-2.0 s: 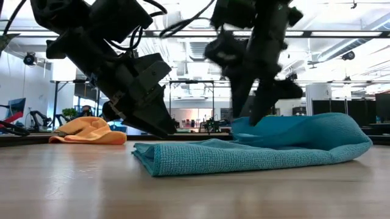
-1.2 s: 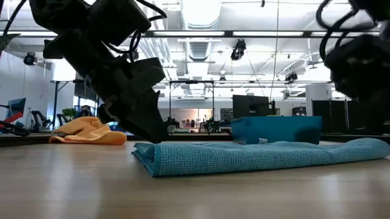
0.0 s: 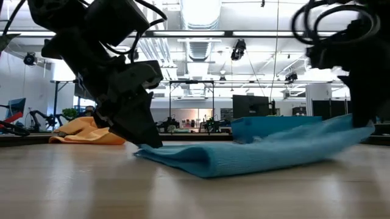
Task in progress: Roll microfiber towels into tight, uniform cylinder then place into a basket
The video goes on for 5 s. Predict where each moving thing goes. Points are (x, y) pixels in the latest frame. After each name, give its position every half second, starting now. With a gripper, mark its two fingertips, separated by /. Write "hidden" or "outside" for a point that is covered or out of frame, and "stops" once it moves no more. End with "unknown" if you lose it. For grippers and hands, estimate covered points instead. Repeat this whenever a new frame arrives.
teal microfiber towel: (255, 150) (243, 154) (242, 154) (245, 155) (245, 157) (243, 159) (243, 159) (244, 154) (239, 155) (233, 158) (232, 159)
robot's left gripper: (152, 148)/(158, 145) (152, 148)/(158, 145) (151, 149)/(156, 146) (150, 149)/(155, 146) (146, 150)/(150, 147) (145, 151)/(148, 148) (143, 151)/(146, 149) (143, 152)/(146, 148) (147, 149)/(152, 146) stops
robot's right gripper: (362, 128)/(362, 128) (325, 161)/(325, 161) (302, 110)/(303, 112) (365, 150)/(367, 144) (342, 96)/(386, 115) (349, 153)/outside (347, 149)/(359, 152) (339, 112)/(340, 112) (305, 145)/(305, 145) (271, 124)/(282, 126) (238, 104)/(259, 104)

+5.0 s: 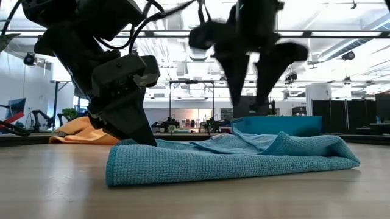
teal microfiber towel: (232, 159) (232, 159) (232, 158) (233, 154) (232, 157) (232, 158) (233, 158) (234, 158) (236, 158) (238, 158) (247, 156)
robot's left gripper: (148, 150)/(152, 146) (146, 151)/(151, 147) (145, 151)/(149, 149) (143, 153)/(146, 150) (142, 153)/(145, 151) (168, 130)/(171, 127) (209, 105)/(215, 102) (221, 155)/(228, 158) (219, 119)/(224, 118) (167, 132)/(169, 131) (144, 163)/(145, 167)
robot's right gripper: (238, 104)/(259, 104) (231, 134)/(251, 131) (240, 133)/(241, 132) (208, 112)/(208, 112) (192, 122)/(208, 128) (235, 76)/(253, 85) (272, 114)/(280, 114) (322, 173)/(322, 170) (297, 108)/(299, 110) (216, 142)/(237, 138) (230, 159)/(249, 154)

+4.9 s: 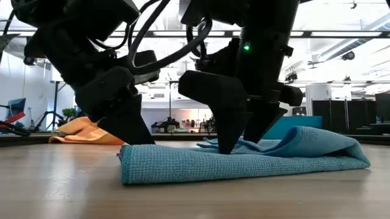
teal microfiber towel: (246, 157) (251, 154) (230, 157) (219, 158) (208, 159) (204, 159) (193, 156) (192, 156) stops
robot's left gripper: (146, 162)/(146, 165) (141, 165)/(140, 168) (134, 167)/(133, 170) (123, 169)/(120, 172) (119, 168)/(114, 170) (116, 168)/(111, 170) (113, 169)/(107, 171) (112, 170)/(105, 172) (112, 170)/(105, 172) (105, 173)/(95, 175) (105, 173)/(97, 174)
robot's right gripper: (227, 157)/(247, 152) (255, 155)/(271, 147) (246, 152)/(250, 145) (239, 151)/(243, 144) (212, 143)/(214, 139) (207, 149)/(209, 145) (206, 138)/(208, 136) (197, 140)/(198, 139) (199, 151)/(200, 149) (205, 128)/(205, 128) (202, 138)/(202, 138)

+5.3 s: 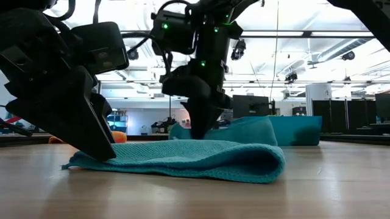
teal microfiber towel: (189, 156) (187, 157) (180, 160) (181, 160) (181, 160) (180, 159) (179, 156) (177, 154) (174, 155) (178, 153) (183, 154)
robot's left gripper: (106, 172)/(98, 173) (108, 165)/(101, 165) (107, 127)/(98, 123) (164, 110)/(163, 113) (173, 142)/(173, 148) (170, 147)/(170, 148) (170, 146)/(170, 146) (169, 144)/(170, 144) (168, 144)/(168, 144) (171, 134)/(171, 135) (174, 146)/(174, 146)
robot's right gripper: (197, 143)/(197, 143) (189, 149)/(192, 149) (197, 83)/(203, 89) (246, 109)/(243, 108) (244, 99)/(244, 100) (262, 118)/(261, 118) (269, 142)/(269, 142) (246, 105)/(246, 105) (253, 163)/(253, 163) (257, 162)/(257, 162) (264, 160)/(264, 160)

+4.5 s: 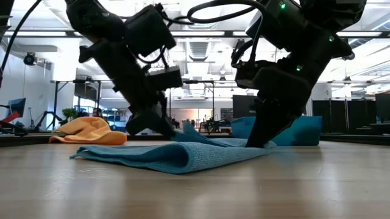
teal microfiber towel: (178, 153) (183, 154) (184, 153) (185, 152) (185, 152) (183, 152) (182, 153) (176, 155) (173, 155) stops
robot's left gripper: (171, 134)/(171, 135) (174, 146)/(174, 146) (176, 145)/(176, 145) (176, 145)/(176, 145) (174, 145)/(174, 145) (169, 120)/(168, 125) (197, 142)/(199, 145) (188, 156)/(189, 160) (189, 154)/(190, 158) (190, 143)/(191, 147) (191, 137)/(193, 141)
robot's right gripper: (257, 162)/(257, 162) (264, 160)/(264, 160) (232, 108)/(232, 108) (208, 151)/(208, 151) (214, 151)/(214, 151) (214, 152)/(214, 152) (217, 149)/(217, 149) (238, 125)/(238, 125) (267, 162)/(267, 162) (266, 143)/(266, 143) (267, 123)/(267, 123)

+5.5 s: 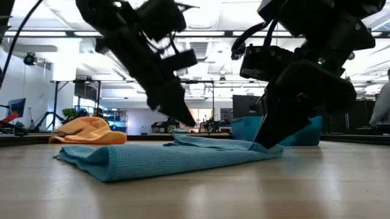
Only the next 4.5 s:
teal microfiber towel: (168, 157) (169, 158) (170, 159) (172, 160) (171, 160) (216, 149) (226, 146) (224, 147) (221, 146) (218, 145)
robot's left gripper: (191, 121)/(192, 124) (197, 142)/(198, 144) (197, 130)/(196, 131) (148, 88)/(145, 85) (118, 91)/(115, 87) (149, 94)/(147, 88) (159, 152)/(158, 151) (158, 129)/(156, 125) (145, 117)/(142, 112) (123, 63)/(116, 51)
robot's right gripper: (260, 170)/(260, 170) (263, 144)/(263, 144) (241, 124)/(248, 130) (222, 145)/(233, 151) (227, 148)/(232, 149) (244, 134)/(244, 134) (246, 126)/(246, 126) (237, 134)/(237, 134) (229, 133)/(229, 133) (225, 135)/(226, 134)

